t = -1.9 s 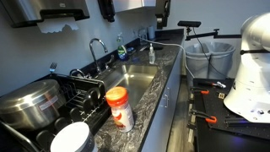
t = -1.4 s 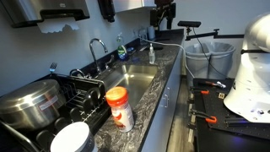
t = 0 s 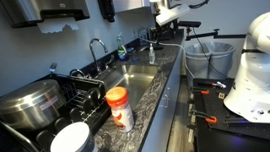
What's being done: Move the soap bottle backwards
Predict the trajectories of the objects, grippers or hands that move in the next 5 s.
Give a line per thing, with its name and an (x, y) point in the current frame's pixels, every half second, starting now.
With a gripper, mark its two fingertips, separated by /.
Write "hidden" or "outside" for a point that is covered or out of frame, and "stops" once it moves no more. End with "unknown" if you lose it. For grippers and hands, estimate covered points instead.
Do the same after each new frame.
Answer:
gripper: (172, 38)/(158, 45) (173, 37)/(159, 41) (174, 41)/(161, 42) (168, 42)/(157, 43) (168, 43)/(157, 44) (164, 48)/(154, 48) (158, 52)/(150, 51) (153, 53)/(145, 52) (156, 54)/(148, 54) (156, 54)/(148, 55) (154, 55)/(146, 56)

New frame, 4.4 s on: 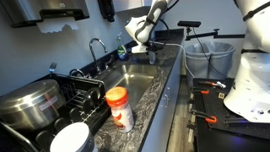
clear pump soap bottle: (152, 55) (151, 55) (150, 55) (150, 52) (146, 48) (145, 48) (144, 48) (142, 49) (139, 48) (137, 48) (135, 48)
gripper: (156, 54)/(148, 54) (155, 55)/(146, 56) (153, 56)/(147, 56) (152, 53)/(148, 53) (149, 49)/(145, 48) (146, 47)/(143, 47) (146, 49)/(143, 48) (144, 50)/(140, 49) (141, 50)/(138, 49) (139, 50)/(136, 48) (137, 50)/(134, 49)

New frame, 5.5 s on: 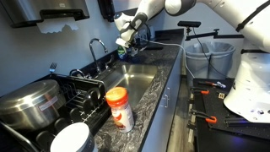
gripper: (136, 49)/(133, 48) (135, 50)/(132, 49) (136, 51)/(132, 51) (136, 51)/(132, 51) (136, 51)/(132, 51) (137, 51)/(131, 50) (137, 51)/(130, 50) (136, 51)/(128, 50) (132, 52)/(124, 51) (129, 51)/(120, 50) (133, 50)/(123, 51)

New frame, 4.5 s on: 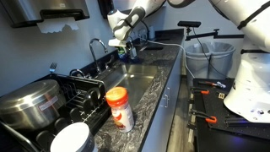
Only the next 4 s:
gripper: (129, 51)/(120, 50) (133, 50)/(123, 51) (137, 50)/(127, 52) (139, 50)/(129, 52) (141, 49)/(130, 52) (141, 49)/(131, 53) (140, 53)/(131, 58) (143, 57)/(137, 63) (147, 56)/(143, 63)

